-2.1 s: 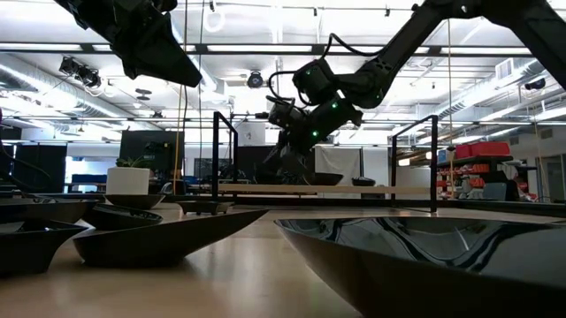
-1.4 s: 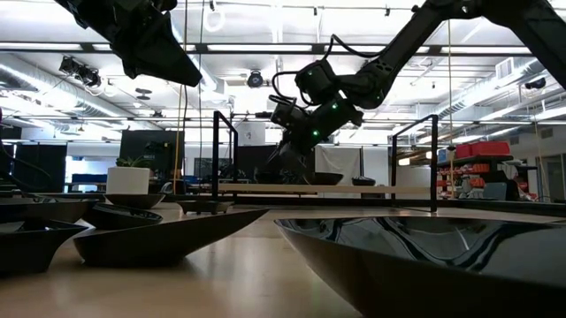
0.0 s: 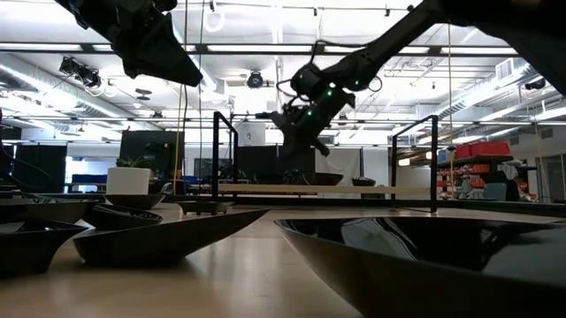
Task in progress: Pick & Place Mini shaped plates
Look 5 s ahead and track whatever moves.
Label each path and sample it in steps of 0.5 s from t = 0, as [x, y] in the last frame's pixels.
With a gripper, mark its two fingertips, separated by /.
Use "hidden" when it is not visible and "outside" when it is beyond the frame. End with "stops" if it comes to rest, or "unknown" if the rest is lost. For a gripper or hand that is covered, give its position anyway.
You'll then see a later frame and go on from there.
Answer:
robot's right gripper: [278, 161]/[278, 162] [278, 172]/[279, 172] [271, 169]/[272, 169] [268, 165]/[268, 165] [266, 160]/[267, 160] [274, 174]/[274, 174] [282, 177]/[282, 177] [279, 156]/[279, 156] [290, 168]/[290, 168] [291, 178]/[291, 178] [284, 168]/[284, 168]

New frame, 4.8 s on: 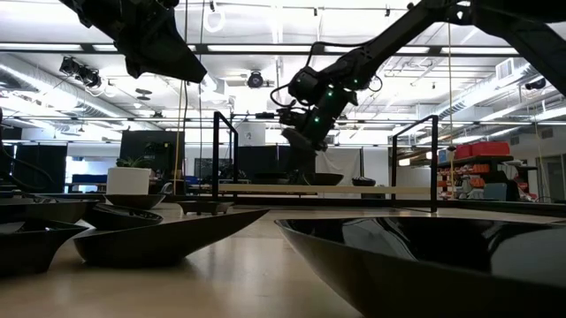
robot's right gripper: [286, 171]/[287, 171] [283, 174]/[283, 174] [271, 167]/[271, 167] [274, 173]/[275, 174] [270, 173]/[270, 173] [274, 159]/[274, 159] [289, 171]/[289, 171] [288, 172]/[289, 172] [291, 182]/[291, 182] [281, 172]/[281, 172] [277, 173]/[277, 173]

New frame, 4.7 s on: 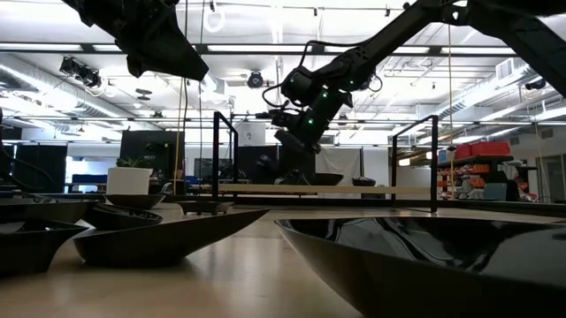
robot's right gripper: [279, 174]/[279, 174] [275, 171]/[276, 171] [288, 170]/[288, 171] [289, 174]/[289, 174] [281, 169]/[281, 169] [290, 174]/[291, 174] [286, 172]/[286, 172] [289, 177]/[289, 177] [282, 181]/[282, 181] [280, 179]/[280, 179] [278, 146]/[278, 146]

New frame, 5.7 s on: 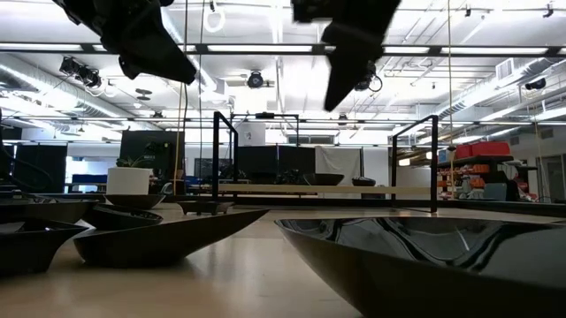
narrow black boat-shaped plate: hidden hidden hidden hidden [548, 219] [526, 214] [513, 204] [488, 178] [434, 158] [362, 141] [351, 151]
robot's right gripper: [327, 111]/[327, 111] [439, 78]/[439, 78] outside outside outside [532, 172]/[538, 175] [524, 235]/[522, 237] [514, 222]/[514, 222] [362, 96]/[362, 96] [351, 128]/[351, 128] [357, 158]/[357, 158]

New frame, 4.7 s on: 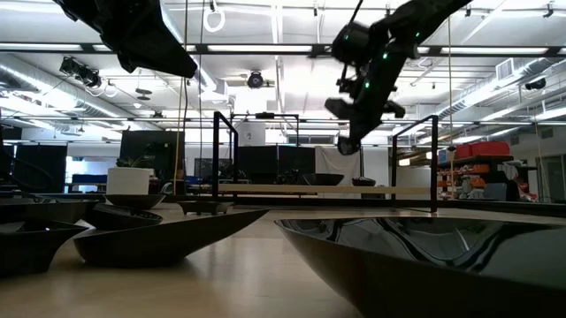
narrow black boat-shaped plate: [348, 146] [353, 155] [359, 163] [361, 167] [362, 174] [363, 179] [363, 179] [363, 179] [363, 179] hidden hidden
glossy black teardrop plate: [442, 265] [442, 265] [442, 265] [442, 265] [442, 265] [442, 265] [442, 265] [442, 265] [442, 265] [440, 265] [409, 232]
robot's right gripper: [351, 143]/[351, 143] [361, 161]/[361, 161] [362, 164]/[364, 164] [362, 165]/[364, 165] [360, 165]/[366, 164] [347, 157]/[354, 156] [310, 94]/[311, 95] [331, 30]/[329, 41] [374, 117]/[340, 167] [400, 223]/[363, 240] [349, 211]/[347, 212]

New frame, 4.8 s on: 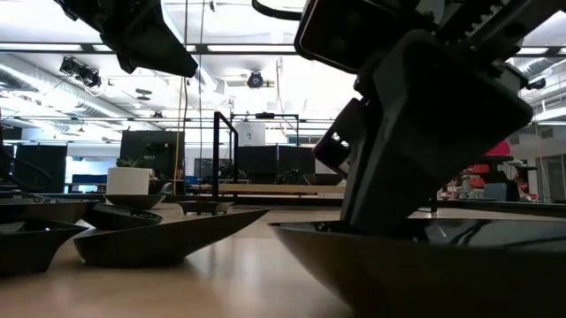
glossy black teardrop plate: [437, 266] [367, 180] [312, 117] [317, 144] [323, 172] [324, 178] stops
black teardrop plate: [161, 238] [150, 237] [141, 235] stops
robot's left gripper: [194, 74]/[196, 67] [194, 74]/[196, 67] [194, 73]/[196, 67] [194, 73]/[196, 67] [194, 73]/[196, 67] [194, 73]/[196, 67] [194, 73]/[196, 67] [195, 73]/[197, 67] [196, 76]/[198, 71] [193, 80]/[195, 73] [182, 75]/[182, 68]
robot's right gripper: [365, 228]/[356, 232] [307, 94]/[307, 94] [332, 119]/[332, 119] [334, 155]/[335, 156] [333, 157]/[339, 157] [305, 141]/[314, 145] [278, 122]/[280, 124] [243, 68]/[246, 74] [173, 175]/[184, 168] [186, 193]/[194, 190] [190, 199]/[197, 196]

